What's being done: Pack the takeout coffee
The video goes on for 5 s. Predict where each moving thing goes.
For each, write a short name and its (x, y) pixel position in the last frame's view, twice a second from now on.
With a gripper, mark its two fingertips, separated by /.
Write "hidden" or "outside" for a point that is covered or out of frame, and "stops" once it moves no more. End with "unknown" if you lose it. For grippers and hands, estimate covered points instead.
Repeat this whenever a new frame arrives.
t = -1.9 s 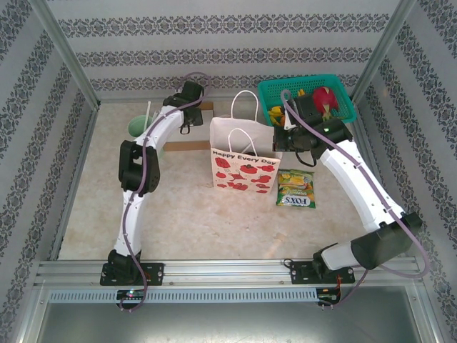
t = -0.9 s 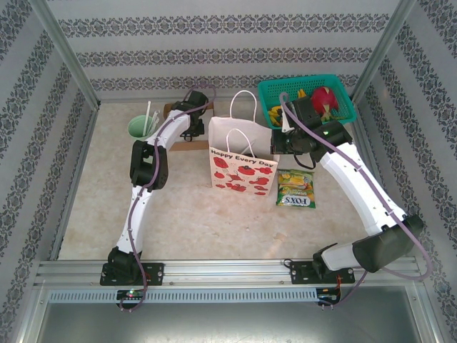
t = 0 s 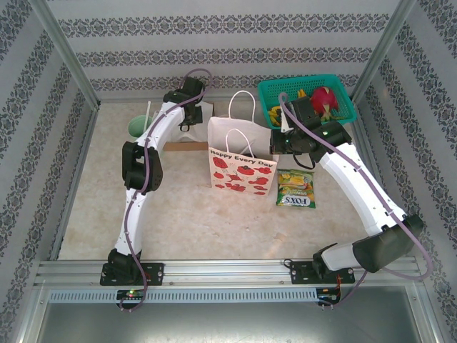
white paper napkin: (189, 123) (189, 123) (189, 123) (190, 126) (190, 126) (190, 126) (190, 126) (191, 126) (192, 119) (180, 134) (187, 152)
robot's left gripper: (189, 121)/(189, 121) (189, 121)/(189, 121) (188, 122)/(191, 122) (187, 122)/(192, 122) (190, 133)/(193, 133) (190, 136)/(193, 137) (192, 133)/(192, 133) (190, 119)/(190, 119) (185, 105)/(185, 105) (176, 93)/(176, 93) (169, 118)/(185, 114)
robot's right gripper: (275, 143)/(275, 143) (275, 143)/(275, 143) (274, 144)/(275, 144) (274, 144)/(275, 144) (274, 144)/(274, 144) (273, 144)/(274, 144) (272, 144)/(273, 144) (272, 144)/(273, 144) (267, 141)/(280, 141) (234, 120)/(261, 103) (199, 126)/(220, 102)

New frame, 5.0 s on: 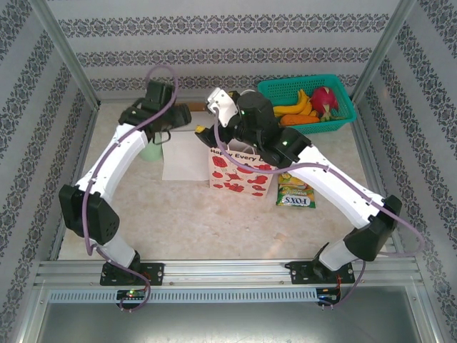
white paper napkin: (187, 152) (187, 154) (187, 154) (185, 148) (177, 97) (181, 100) (184, 102) (208, 105) (237, 107) (244, 117) (244, 128)
robot's left gripper: (168, 120)/(185, 115) (170, 164)/(194, 162) (180, 170)/(194, 171) (184, 161)/(184, 161) (183, 114)/(183, 114) (190, 115)/(190, 115) (195, 117)/(195, 117) (181, 116)/(205, 124) (178, 117)/(204, 118) (177, 122)/(203, 121) (182, 126)/(207, 125)
robot's right gripper: (199, 126)/(221, 102) (214, 128)/(239, 106) (219, 126)/(245, 105) (221, 127)/(248, 107) (204, 140)/(225, 116) (193, 107)/(213, 94) (191, 96)/(194, 94) (235, 71)/(236, 70) (253, 83)/(253, 82) (248, 102)/(248, 102) (244, 120)/(245, 120)

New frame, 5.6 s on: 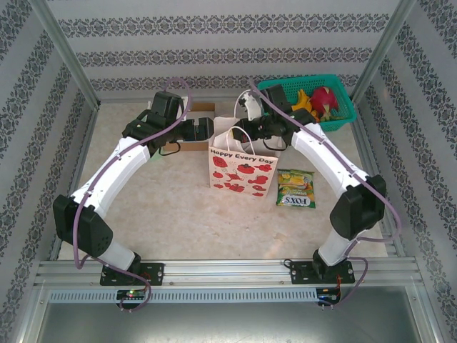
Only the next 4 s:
Happy Every Day paper bag: (243, 156) (242, 156) (242, 156) (238, 156) (233, 156) (229, 156) stops
white paper napkin: (246, 141) (243, 142) (240, 143) (236, 143) (230, 144) (225, 145) stops
robot's left gripper: (185, 129)/(210, 128) (189, 131)/(213, 130) (207, 130)/(215, 130) (205, 133)/(205, 133) (194, 140)/(200, 140) (122, 143)/(152, 135) (99, 184)/(123, 172) (125, 167)/(150, 163) (133, 165)/(158, 164)
robot's right gripper: (233, 134)/(233, 134) (232, 136)/(241, 132) (266, 128)/(292, 130) (252, 134)/(273, 140) (241, 127)/(261, 133) (299, 125)/(326, 133) (315, 164)/(338, 173) (300, 151)/(323, 154) (294, 157)/(318, 157)

